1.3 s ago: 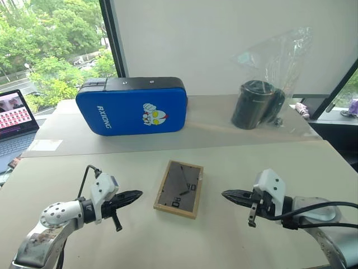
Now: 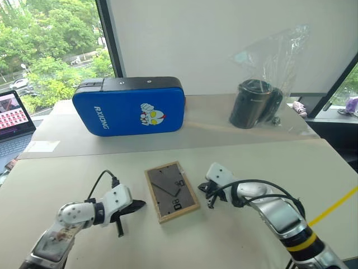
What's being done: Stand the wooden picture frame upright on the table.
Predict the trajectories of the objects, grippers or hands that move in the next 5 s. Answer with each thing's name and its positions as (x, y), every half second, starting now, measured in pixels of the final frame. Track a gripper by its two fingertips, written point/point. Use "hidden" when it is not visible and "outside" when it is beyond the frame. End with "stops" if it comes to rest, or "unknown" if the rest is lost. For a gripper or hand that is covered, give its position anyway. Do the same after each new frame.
wooden picture frame: (171, 191) (171, 191) (165, 190) (163, 189) (164, 191) (164, 191) (164, 191) (164, 191) (164, 190) (174, 165) (193, 139)
left gripper: (146, 202)/(145, 204) (147, 188)/(145, 206) (158, 184)/(154, 206) (159, 194)/(157, 200) (162, 194)/(159, 201) (161, 195)/(158, 202) (161, 195)/(159, 202) (161, 195)/(159, 202) (161, 192)/(159, 203) (150, 183)/(154, 200) (138, 175)/(150, 196)
right gripper: (198, 187)/(199, 188) (196, 191)/(197, 192) (186, 194)/(187, 196) (194, 183)/(196, 184) (166, 163)/(156, 177) (159, 174)/(150, 190) (166, 177)/(163, 196) (174, 179)/(175, 202) (176, 182)/(179, 200) (187, 162)/(185, 174) (206, 137)/(200, 147)

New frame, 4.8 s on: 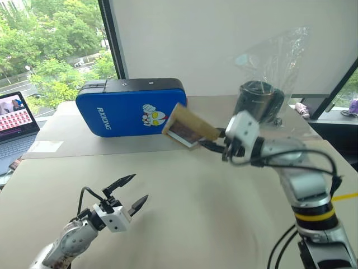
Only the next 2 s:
wooden picture frame: (190, 128) (197, 154) stops
left gripper: (136, 174)/(148, 195) (141, 176)/(153, 197) (140, 175)/(154, 196) (138, 174)/(153, 195) (126, 173)/(145, 190)
right gripper: (205, 129)/(197, 142) (208, 150)/(205, 155) (217, 150)/(210, 158) (229, 152)/(217, 162) (241, 154)/(227, 164)

